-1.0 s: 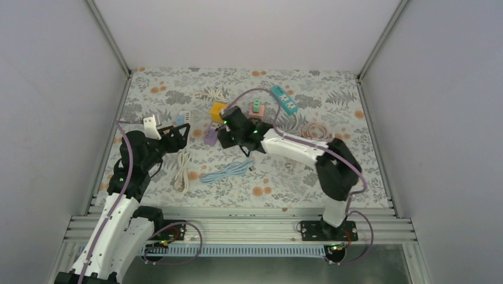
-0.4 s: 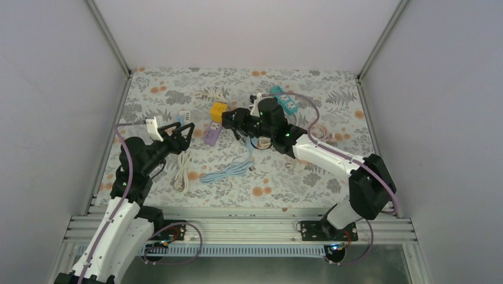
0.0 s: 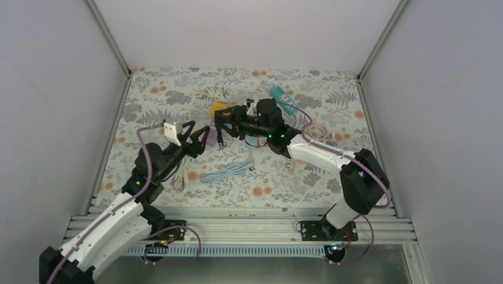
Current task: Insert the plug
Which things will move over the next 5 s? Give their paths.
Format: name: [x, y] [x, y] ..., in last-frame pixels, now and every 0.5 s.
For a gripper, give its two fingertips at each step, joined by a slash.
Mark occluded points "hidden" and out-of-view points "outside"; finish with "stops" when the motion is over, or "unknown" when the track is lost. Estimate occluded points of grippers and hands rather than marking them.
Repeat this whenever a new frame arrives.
black plug adapter with thin cable: [221, 118] [222, 120] [223, 121] [223, 122] [211, 114] [197, 112] [176, 114] [156, 125] [156, 125] [172, 128] [177, 128]
robot's left gripper: [194, 122]/[209, 127] [214, 120]/[227, 124] [219, 122]/[229, 122] [220, 120]/[228, 121] [208, 111]/[215, 111] [194, 110]/[198, 111] [171, 117]/[177, 116] [152, 130]/[159, 129] [144, 129]/[152, 128] [170, 132]/[177, 131] [175, 131]/[182, 130]
robot's right gripper: [215, 114]/[218, 122] [218, 115]/[220, 124] [220, 117]/[222, 126] [220, 117]/[222, 126] [229, 105]/[238, 123] [252, 117]/[269, 124] [259, 121]/[277, 127] [261, 127]/[280, 132] stops

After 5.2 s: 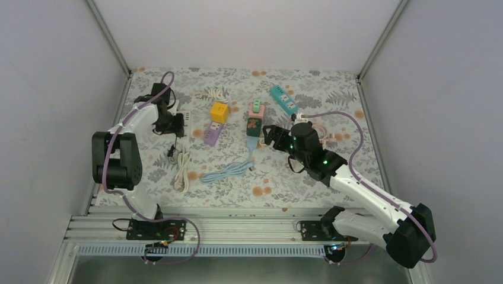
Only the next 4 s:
robot's left gripper: [176, 131]/[183, 130] [174, 131]/[181, 130] [175, 132]/[182, 132] [175, 131]/[182, 131] [176, 133]/[183, 133] [169, 130]/[185, 129] [155, 113]/[178, 111] [134, 110]/[163, 107] [103, 125]/[136, 118]
robot's right gripper: [264, 128]/[283, 134] [265, 129]/[284, 135] [265, 128]/[285, 135] [266, 130]/[285, 136] [267, 129]/[286, 136] [267, 129]/[287, 136] [271, 130]/[292, 136] [301, 110]/[327, 117] [356, 117]/[379, 129]

